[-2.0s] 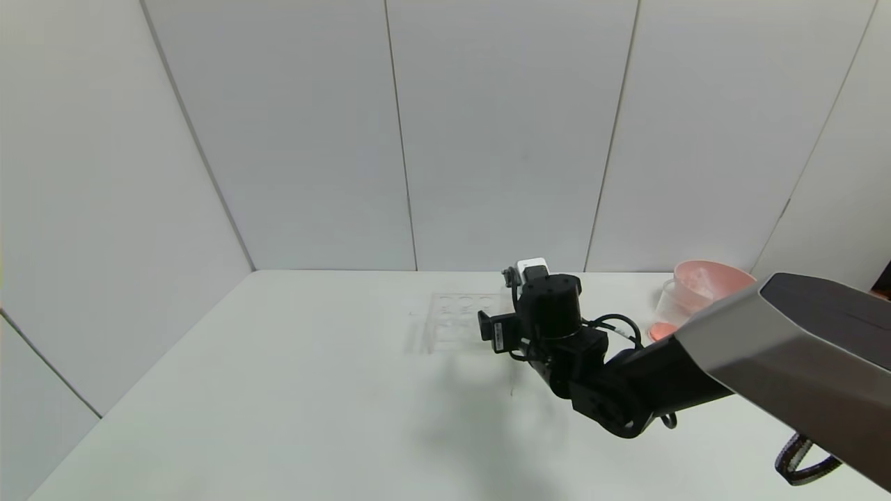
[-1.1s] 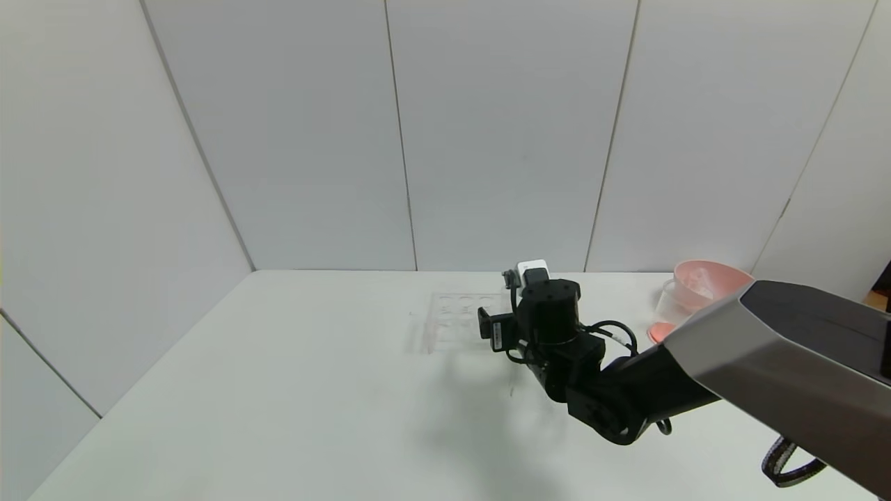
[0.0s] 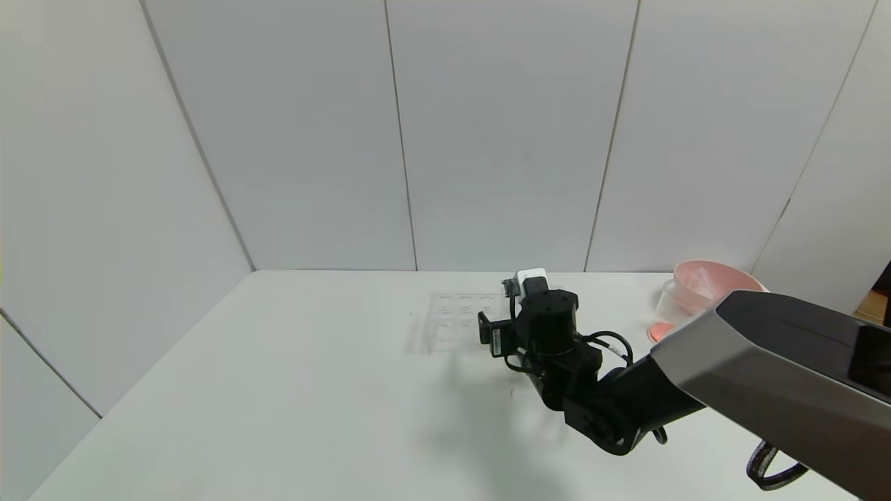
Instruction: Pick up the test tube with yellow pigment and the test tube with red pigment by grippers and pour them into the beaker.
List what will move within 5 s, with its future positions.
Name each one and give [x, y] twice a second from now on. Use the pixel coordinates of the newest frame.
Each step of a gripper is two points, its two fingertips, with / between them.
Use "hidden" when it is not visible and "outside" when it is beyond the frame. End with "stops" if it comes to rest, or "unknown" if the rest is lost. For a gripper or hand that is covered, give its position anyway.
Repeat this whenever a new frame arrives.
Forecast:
test tube with yellow pigment: hidden hidden hidden hidden hidden hidden hidden hidden hidden [554, 231] [596, 217]
robot's right gripper: [486, 314]/[539, 307] [486, 311]/[540, 304] [486, 310]/[539, 303] [501, 306]/[525, 302] [505, 303]/[519, 301] [505, 296]/[519, 294] [508, 284]/[522, 281] [511, 268]/[526, 266] [520, 244]/[536, 243] [546, 218]/[563, 217] [593, 205]/[610, 204]

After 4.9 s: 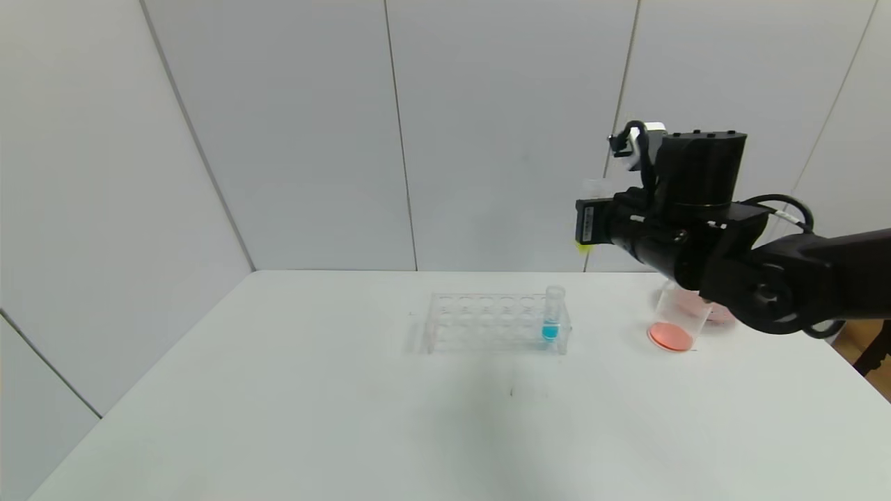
test tube with yellow pigment: [589, 217] [640, 217] [692, 221] [709, 236] [725, 250] [741, 264] [752, 271] [756, 275] stops
robot's right gripper: [586, 206]/[603, 205] [637, 205]/[653, 204] [682, 215]/[697, 210] [702, 236]/[716, 229] [729, 246]/[740, 237] [726, 259]/[734, 248] [734, 272]/[740, 259] [738, 277]/[742, 263] [739, 279]/[742, 264] [738, 280]/[739, 265] [736, 284]/[736, 269]

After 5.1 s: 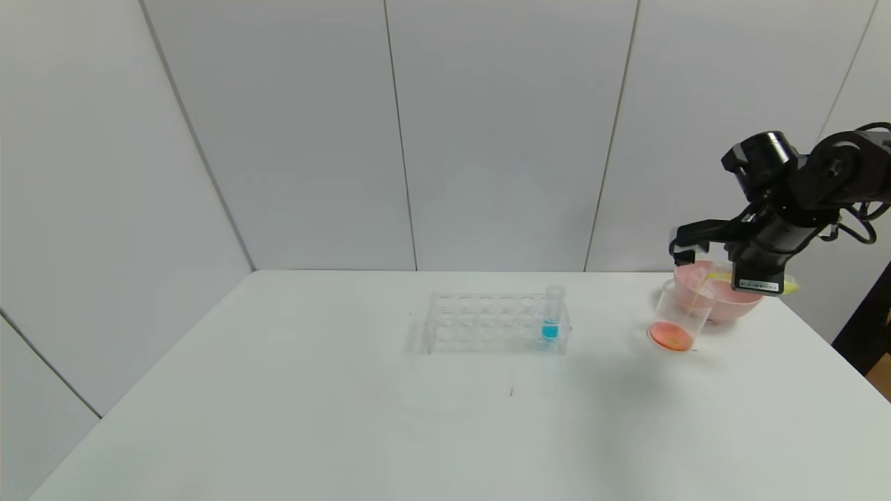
test tube with yellow pigment: [752, 280] [752, 280] [755, 276] [760, 271] [760, 268] [755, 266] [751, 266] [745, 268] [735, 271] [727, 273] [733, 260]
robot's right gripper: [736, 285]/[736, 270] [737, 286]/[738, 270] [742, 284]/[742, 268] [744, 277]/[744, 262] [742, 276]/[740, 260] [738, 275]/[736, 260] [736, 274]/[734, 259] [735, 274]/[733, 258] [725, 277]/[724, 261] [710, 274]/[712, 260] [718, 262]/[723, 249]

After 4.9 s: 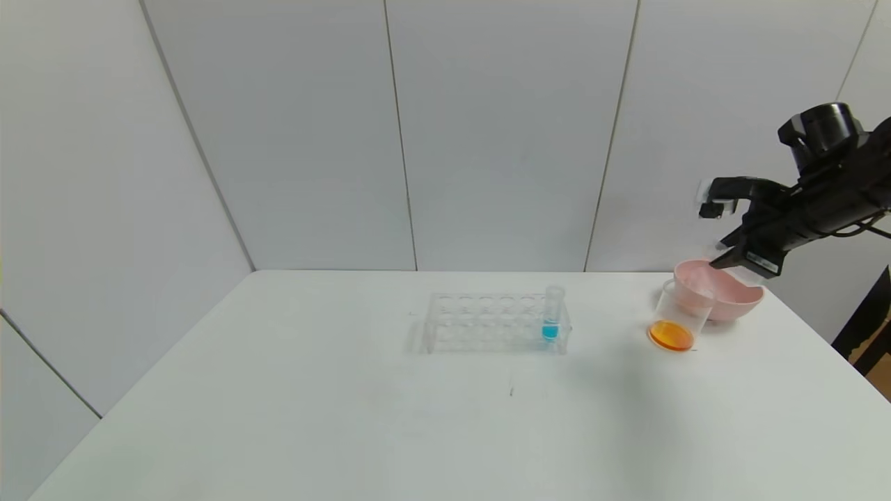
test tube with yellow pigment: [732, 263] [735, 242] [741, 213] [751, 191] [745, 197] [739, 222] [730, 246] [723, 265] [723, 277] [717, 283] [715, 284]
robot's right gripper: [716, 264]/[720, 251] [719, 240]/[727, 229] [727, 206]/[738, 199] [740, 178]/[753, 174] [736, 189]/[751, 187] [729, 218]/[743, 217] [719, 235]/[733, 234] [717, 250]/[730, 249] [713, 260]/[731, 259] [702, 263]/[740, 261] [699, 256]/[744, 253]

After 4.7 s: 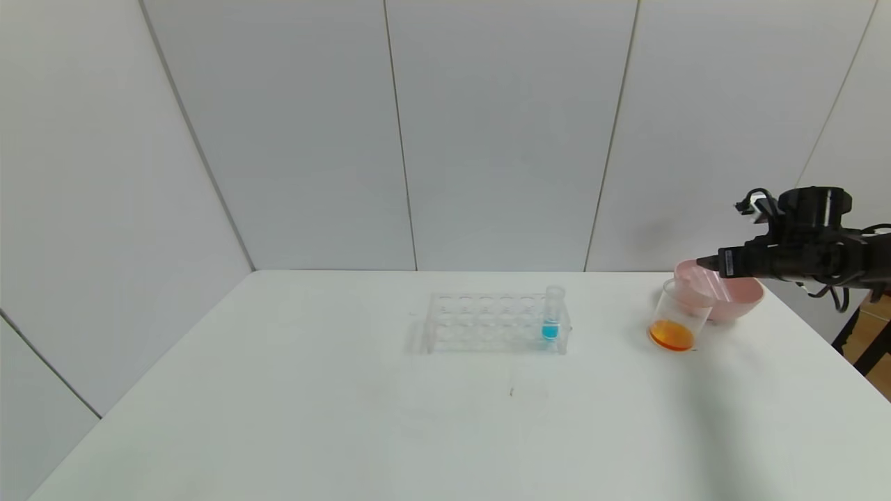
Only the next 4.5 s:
robot's right gripper: [701, 262]/[742, 260] [700, 252]/[746, 248] [708, 228]/[761, 224] [736, 197]/[796, 196] [767, 182]/[836, 183] [858, 174]/outside outside outside outside outside

